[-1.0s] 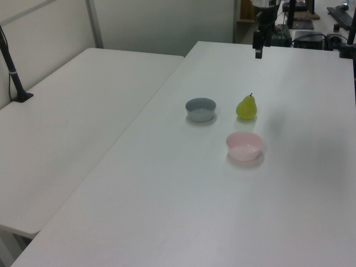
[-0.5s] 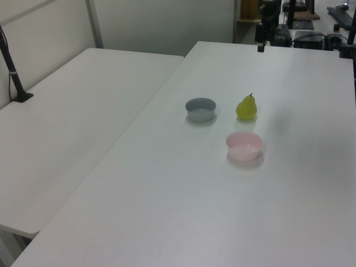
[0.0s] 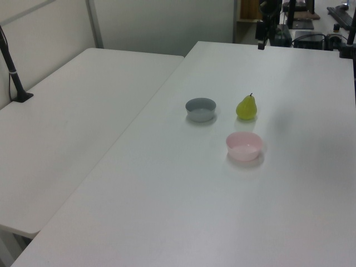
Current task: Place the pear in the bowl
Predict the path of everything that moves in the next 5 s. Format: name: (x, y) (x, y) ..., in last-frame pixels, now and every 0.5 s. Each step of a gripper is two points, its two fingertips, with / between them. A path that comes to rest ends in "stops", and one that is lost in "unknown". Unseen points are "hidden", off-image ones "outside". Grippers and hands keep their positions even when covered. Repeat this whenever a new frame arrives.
green pear: (246, 108) (246, 108) (246, 108) (246, 108) (246, 108) (246, 107) (247, 106) (252, 75) (249, 76) (242, 99) (243, 120)
gripper: (271, 40)/(262, 49) (270, 43)/(261, 53) (262, 58)/(255, 70) (251, 84)/(246, 97) (254, 97)/(249, 110) (250, 100)/(246, 114) (249, 104)/(246, 114) (254, 77)/(250, 86) (250, 74)/(247, 84) (243, 96)/(242, 108) (244, 118)/(244, 132)

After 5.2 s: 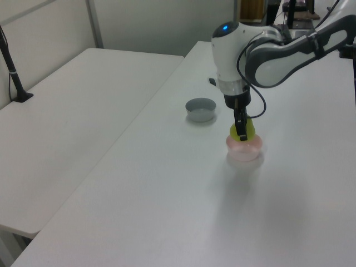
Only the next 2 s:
green pear: (243, 130) (241, 140) (241, 144) stops
gripper: (244, 126)/(244, 140) (241, 137)/(242, 151) (240, 132)/(241, 151) (247, 93)/(246, 108) (264, 52)/(257, 63)

